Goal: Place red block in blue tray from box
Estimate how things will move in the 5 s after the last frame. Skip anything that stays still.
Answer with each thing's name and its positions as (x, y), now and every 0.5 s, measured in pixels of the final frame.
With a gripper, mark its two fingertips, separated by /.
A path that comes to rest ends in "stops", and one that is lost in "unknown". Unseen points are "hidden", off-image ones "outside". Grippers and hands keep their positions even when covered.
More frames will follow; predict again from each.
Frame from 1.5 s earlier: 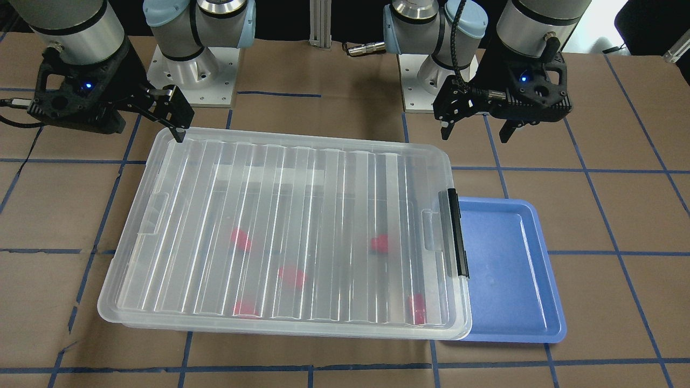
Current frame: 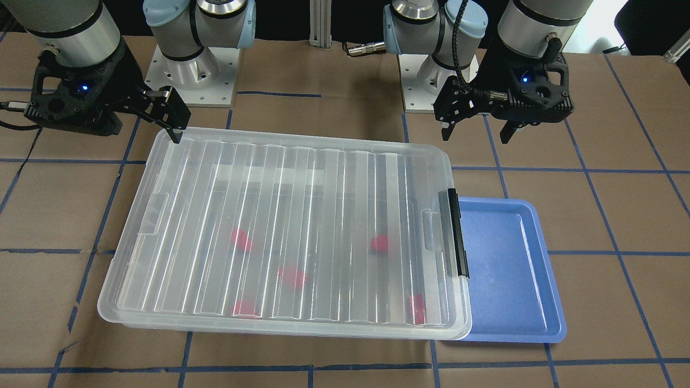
clear ribbed plastic lid: (289, 232) (289, 232) (289, 232) (289, 232) (289, 232) (286, 232) (274, 231) (257, 231) (240, 230) (223, 229) (206, 227)
robot's right gripper: (175, 139)/(120, 131) (153, 154)/(100, 145) (142, 178)/(92, 170) (148, 189)/(99, 185) (150, 190)/(102, 186) (151, 190)/(104, 187) (135, 193)/(87, 191) (115, 192)/(66, 189) (104, 190)/(54, 187) (86, 188)/(37, 185) (72, 185)/(22, 183)

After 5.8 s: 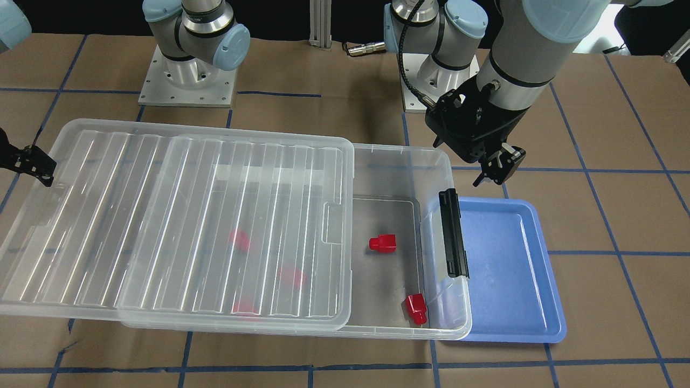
clear ribbed plastic lid: (180, 224) (170, 223) (161, 223) (154, 222) stops
red block: (382, 244) (382, 244) (382, 244) (382, 244) (382, 244) (382, 244) (382, 244) (382, 244) (397, 237) (425, 224) (453, 212)
robot's left gripper: (477, 178)/(439, 143) (457, 207)/(429, 167) (427, 227)/(411, 186) (396, 240)/(388, 200) (389, 246)/(384, 208) (386, 248)/(382, 212) (386, 250)/(381, 217) (384, 255)/(380, 226) (384, 250)/(381, 237) (393, 239)/(390, 224) (443, 221)/(437, 205)
robot's right gripper: (47, 182)/outside (33, 178)/outside (21, 174)/outside (16, 170)/outside (29, 166)/outside (53, 156)/outside (97, 150)/(37, 139) (153, 148)/(93, 139) (172, 147)/(112, 140) (177, 147)/(118, 141) (177, 148)/(118, 142)

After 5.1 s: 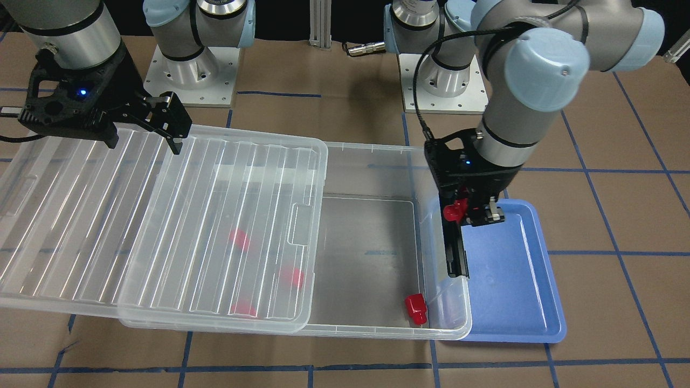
clear ribbed plastic lid: (154, 222) (154, 222) (154, 222) (154, 222) (154, 222) (154, 222) (154, 222) (156, 222) (159, 223) (161, 223) (173, 225)
red block: (457, 210) (497, 218) (521, 229) (508, 243) (496, 258) (494, 260) stops
robot's left gripper: (454, 221)/(448, 205) (518, 230)/(511, 214) (521, 246)/(517, 230) (504, 264)/(501, 249) (496, 268)/(494, 254) (502, 277)/(496, 246) (523, 263)/(510, 221) (526, 226)/(499, 183) (499, 196)/(454, 165) (479, 165)/(429, 153) (485, 150)/(433, 147)
robot's right gripper: (176, 149)/(118, 143) (163, 152)/(104, 146) (83, 157)/(24, 147) outside outside outside outside outside (8, 164)/outside (17, 167)/outside (30, 170)/outside

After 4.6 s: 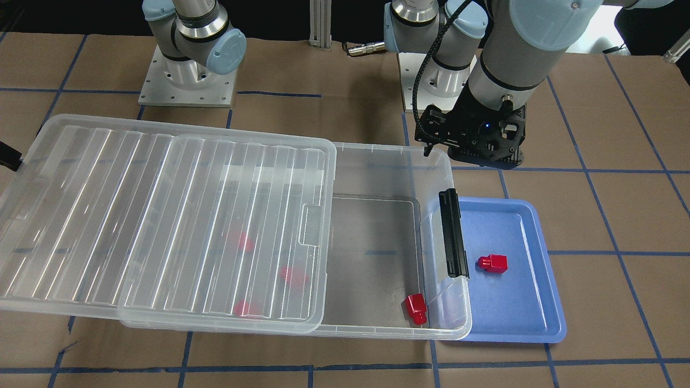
clear ribbed plastic lid: (162, 223) (174, 225) (189, 226) (204, 227) (218, 228) (233, 229) (249, 229) (266, 229) (275, 230) stops
robot's left gripper: (479, 162)/(428, 152) (486, 150)/(434, 147) (496, 149)/(442, 147) stops
robot's right gripper: (18, 167)/outside (33, 171)/outside (52, 174)/(6, 167) (66, 178)/(20, 172) (83, 178)/(37, 175) (96, 180)/(51, 177) (111, 181)/(67, 178) (124, 177)/(81, 175) (133, 177)/(90, 175) (133, 176)/(90, 175) (121, 169)/(73, 167)

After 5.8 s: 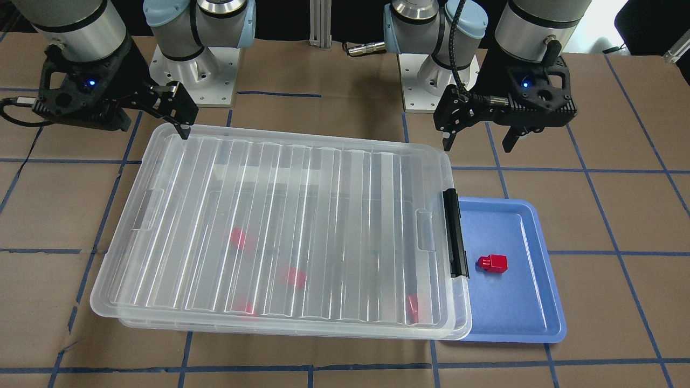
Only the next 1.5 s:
robot's right gripper: (183, 135)/(128, 128) (198, 126)/(143, 118) (195, 121)/(141, 113) (189, 121)/(134, 112)

